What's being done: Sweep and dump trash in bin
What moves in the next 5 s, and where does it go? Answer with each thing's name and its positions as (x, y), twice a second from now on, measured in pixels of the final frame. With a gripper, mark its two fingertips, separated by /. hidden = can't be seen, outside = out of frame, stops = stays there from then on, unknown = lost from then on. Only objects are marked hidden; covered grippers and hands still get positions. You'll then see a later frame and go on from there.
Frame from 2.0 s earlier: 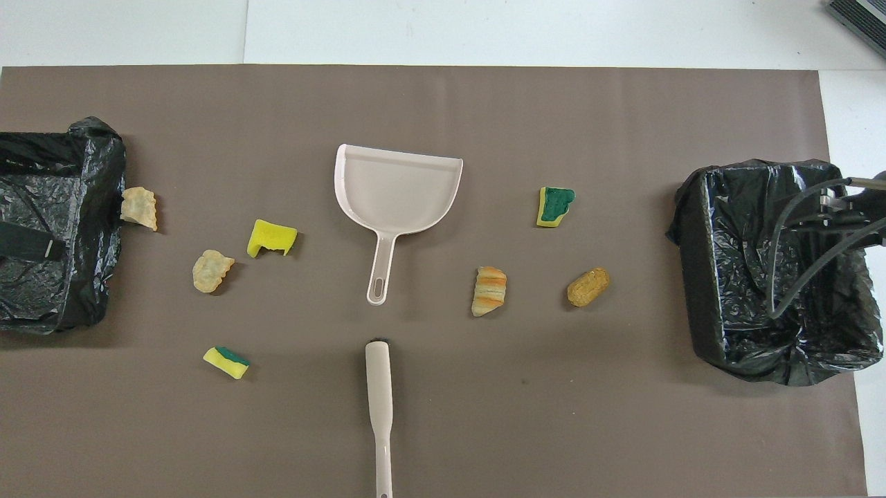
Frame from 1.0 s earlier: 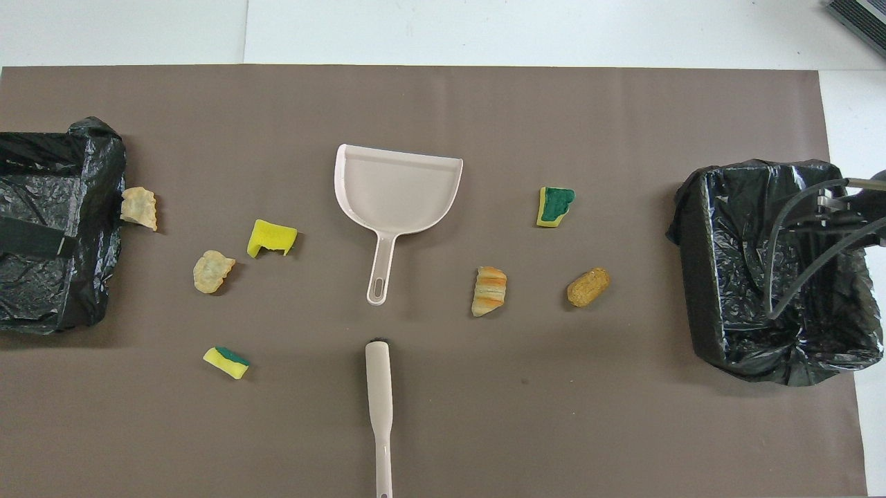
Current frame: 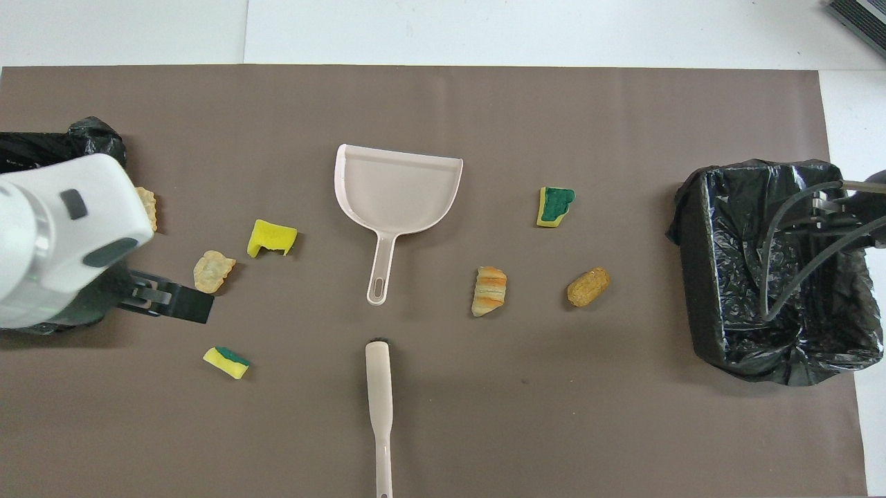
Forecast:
beige hand brush: (379, 419) (379, 419) (379, 419) (379, 419) (379, 419) (369, 417) (313, 405) (254, 405) (191, 415) (175, 371) (143, 278)
pale oval pastry piece: (212, 271) (212, 271) (212, 271) (212, 271) (212, 271) (212, 271) (212, 271) (212, 271) (212, 271) (212, 271) (213, 250)
small yellow-green sponge piece: (227, 362) hidden (227, 362) (227, 362) (227, 362) (227, 362) (227, 362) (227, 362) (227, 362) (228, 351) (201, 280)
robot's left gripper: (262, 353)/(186, 337) (351, 410)/(285, 398) (392, 455)/(334, 445) (404, 469)/(355, 464) (400, 470)/(363, 467) (391, 464)/(376, 463) (318, 438)/(301, 437) (234, 451)/(220, 444) (148, 460)/(140, 447) (134, 400)/(128, 387) (104, 300)/(96, 287)
robot's right gripper: (833, 241)/(759, 234) (757, 225)/(693, 223) (618, 209)/(562, 204) (550, 222)/(496, 212) (554, 219)/(499, 211) (553, 221)/(499, 213) (537, 222)/(483, 211) (467, 252)/(413, 240) (420, 262)/(369, 250) (412, 264)/(369, 256) (406, 266)/(371, 264)

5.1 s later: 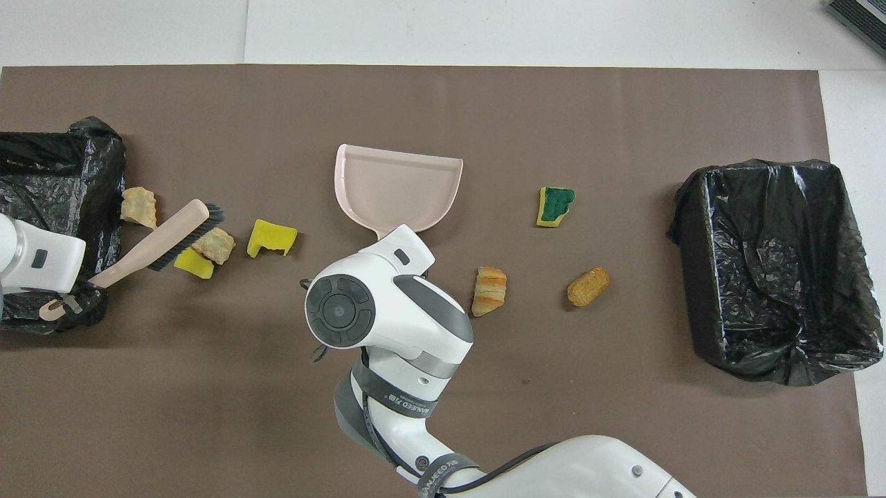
pale pink dustpan: (395, 206) (395, 205) (398, 205) (413, 222) (423, 233) (428, 238) (430, 239) (411, 241) stops
beige hand brush: (136, 257) (101, 255) (74, 256) (101, 265) (112, 270) (138, 276) (153, 263) (120, 248) (113, 244) (112, 246) (147, 257)
crimped dumpling piece: (138, 208) (138, 208) (138, 208) (138, 208) (139, 208) (149, 210) (140, 210) (143, 213) (147, 212) (144, 214) (170, 219)
pale oval pastry piece: (213, 245) (210, 252) (210, 252) (210, 252) (210, 252) (211, 251) (228, 245) (228, 245) (228, 245) (228, 245) (238, 244)
small yellow-green sponge piece: (194, 263) (187, 266) (187, 266) (187, 266) (187, 266) (188, 265) (210, 261) (210, 261) (210, 261) (210, 261) (219, 263)
robot's left gripper: (97, 291)/(88, 278) (87, 294)/(70, 289) (75, 298)/(55, 297) (100, 304)/(82, 304) (114, 311)/(96, 310) (151, 318)/(135, 316) (143, 304)/(126, 302) (121, 286)/(102, 286) (116, 280)/(97, 280) (119, 284)/(100, 284) (179, 303)/(163, 304)
robot's right gripper: (405, 267)/(372, 264) (401, 266)/(384, 268) (427, 263)/(410, 268) (466, 268)/(452, 281) (492, 245)/(485, 262) (508, 225)/(508, 243) (495, 224)/(495, 241) (481, 228)/(481, 245) stops

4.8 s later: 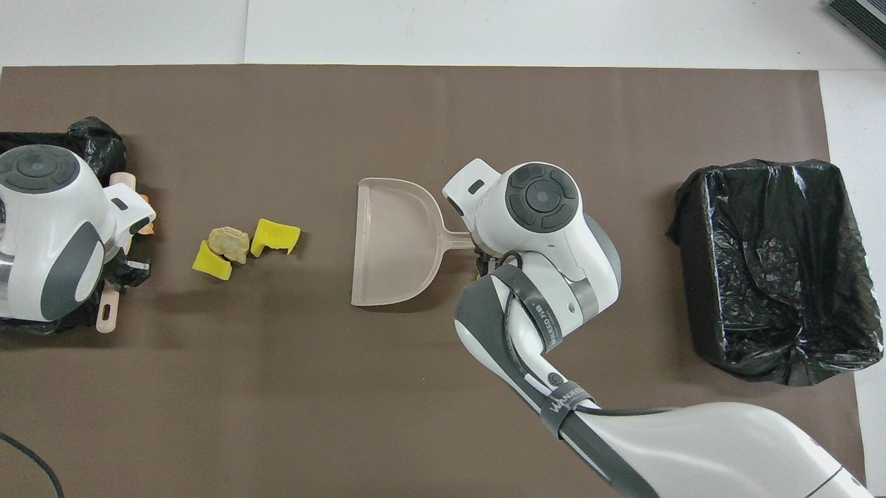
pale pink dustpan: (411, 241) (411, 241) (409, 241) (401, 242) (398, 243) (398, 242) (402, 240) (429, 231) (515, 205) (613, 193) (713, 206)
beige hand brush: (115, 250) (199, 268) (256, 274) (323, 285) (350, 293) (358, 287) (353, 295) (351, 341) (367, 439) (396, 453) (401, 451)
crimped dumpling piece: (143, 214) (214, 227) (277, 233) (347, 245) (377, 252) (387, 251) (390, 249) (415, 239) (502, 214) (597, 203) (700, 214)
pale oval pastry piece: (228, 245) (253, 243) (308, 241) (374, 235) (401, 235) (408, 234) (411, 232) (439, 221) (525, 194) (619, 181) (718, 190)
notched yellow sponge piece: (275, 237) (294, 231) (327, 214) (354, 203) (377, 207) (385, 208) (387, 204) (412, 193) (492, 166) (582, 154) (679, 166)
small yellow-green sponge piece: (210, 261) (234, 266) (287, 275) (344, 284) (366, 290) (375, 283) (375, 277) (398, 267) (478, 241) (572, 231) (676, 243)
robot's left gripper: (148, 300)/(131, 300) (212, 305)/(196, 306) (267, 312)/(252, 313) (347, 327)/(332, 327) (361, 329)/(346, 330) (364, 325)/(348, 326) (359, 347)/(343, 348) (342, 435)/(324, 437) (380, 497)/outside outside outside
robot's right gripper: (481, 230)/(481, 247) (481, 230)/(481, 247) (481, 230)/(481, 247) (467, 239)/(466, 256) (469, 238)/(467, 254) (469, 237)/(468, 254) (476, 233)/(475, 250) (509, 219)/(509, 236) (603, 190)/(603, 209) (703, 173)/(704, 192) (812, 183)/(815, 202)

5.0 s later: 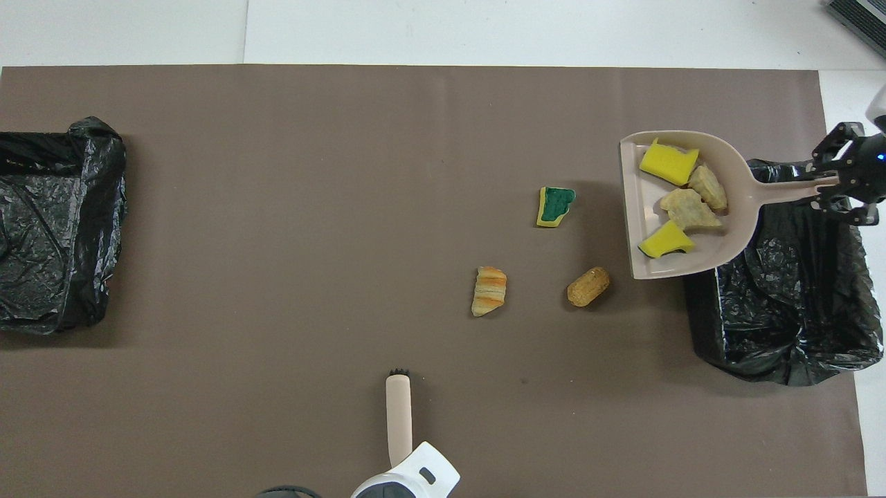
pale pink dustpan: (703, 202) (817, 248) (842, 261) (863, 274) (875, 278) (813, 259) (690, 213) (576, 174) (491, 159) (436, 174) (401, 184)
crimped dumpling piece: (689, 210) (805, 252) (799, 262) (772, 265) (771, 269) (771, 270) hidden hidden (771, 270) stops
pale oval pastry piece: (707, 187) (823, 226) (820, 232) (783, 240) (782, 243) (782, 243) hidden hidden (782, 243) stops
notched yellow sponge piece: (669, 162) (780, 205) (773, 217) (743, 220) (741, 220) (741, 220) hidden hidden (741, 220) stops
small yellow-green sponge piece: (666, 239) (781, 283) (781, 294) (770, 306) (762, 301) (761, 300) hidden hidden (761, 300) stops
robot's left gripper: outside outside outside (421, 494)/(383, 492) (430, 454)/(374, 449) (340, 374)/(277, 364) (198, 315)/(123, 301) (134, 269)/(51, 255) (123, 260)/(40, 248) (111, 258)/(25, 247) (98, 257)/(11, 247)
robot's right gripper: (801, 180)/(804, 199) outside outside outside outside outside (763, 227)/(754, 246) (633, 206)/(619, 218) (521, 216)/(504, 223) (424, 244)/(407, 246) (418, 247)/(395, 248)

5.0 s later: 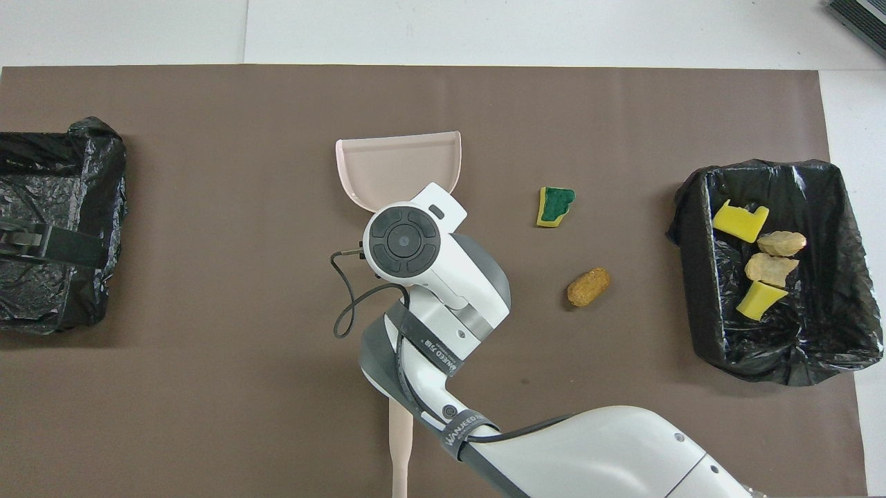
pale pink dustpan: (401, 184) (400, 187) (400, 187) (400, 187) (400, 187) (400, 187) (400, 187) (400, 187) (399, 187) (377, 204) (351, 230)
beige hand brush: (400, 443) (400, 443) (400, 443) (400, 443) (400, 443) (400, 443) (400, 443) (405, 442) (437, 413) (510, 364) (557, 333)
robot's left gripper: (99, 257)/(13, 247) (86, 256)/outside (155, 239)/(75, 231) (329, 219)/(266, 221) (408, 226)/(353, 229) (426, 223)/(375, 229) (429, 227)/(382, 233) (424, 228)/(384, 232) (408, 227)/(391, 228) (342, 251)/(326, 243) (290, 287)/(281, 272)
robot's right gripper: (416, 247)/(396, 248) (474, 261)/(418, 256) (465, 332)/(406, 325) (449, 412)/(391, 408) (426, 468)/(372, 463) (426, 481)/(379, 477) (410, 475)/(395, 474) (418, 458)/(404, 456) (459, 412)/(444, 411) (534, 376)/(519, 377) (603, 334)/(588, 337)

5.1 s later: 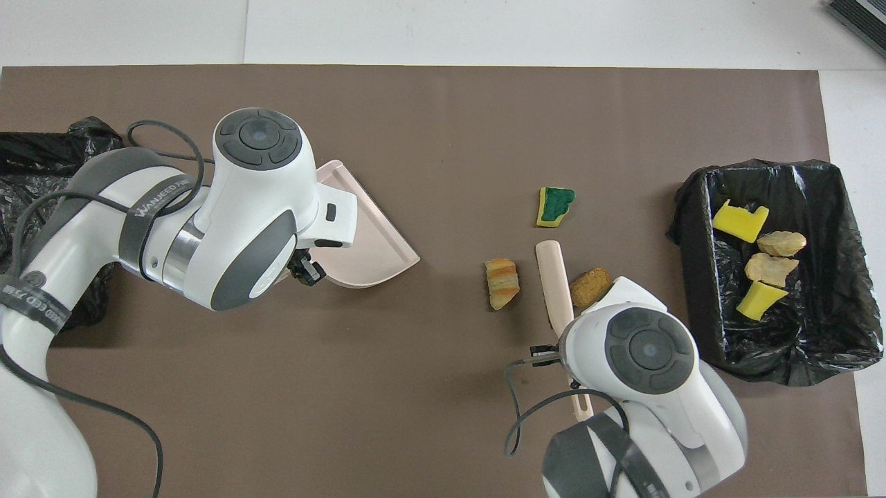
pale pink dustpan: (346, 235) (361, 291) (381, 292) (386, 293) (393, 296) (394, 295) (398, 290) (393, 289) (387, 294) (386, 295) (379, 293)
beige hand brush: (565, 328) (648, 293) (620, 305) (560, 310) (492, 308) (457, 318) (571, 294) (641, 258) (546, 268) (469, 294) (415, 317)
green-topped sponge piece: (555, 206) (555, 206) (555, 206) (555, 206) (555, 206) (555, 206) (555, 206) (555, 206) (490, 241) (424, 275) (381, 306)
striped bread piece: (501, 282) (501, 282) (501, 282) (492, 279) (451, 264) (414, 251) (417, 249) (408, 247) (402, 252) (383, 264) (357, 281)
golden brown nugget: (590, 288) (587, 288) (577, 289) (534, 291) (469, 283) (407, 284) (411, 282) (404, 280) (397, 284) (386, 300) (374, 326)
robot's left gripper: (291, 299)/(282, 283) (316, 321)/(309, 305) (331, 319)/(324, 302) (336, 324)/(330, 307) (338, 325)/(333, 308) (342, 320)/(337, 303) (340, 315)/(335, 299) (329, 317)/(324, 301) (325, 322)/(320, 306) stops
robot's right gripper: (619, 326)/(604, 329) (667, 312)/(653, 315) (613, 331)/(599, 333) (541, 326)/(528, 325) (447, 337)/(434, 334) (466, 341)/(452, 338) (587, 320)/(572, 321) (657, 270)/(643, 275) (555, 285)/(543, 292) (480, 320)/(468, 327) (434, 341)/(422, 349)

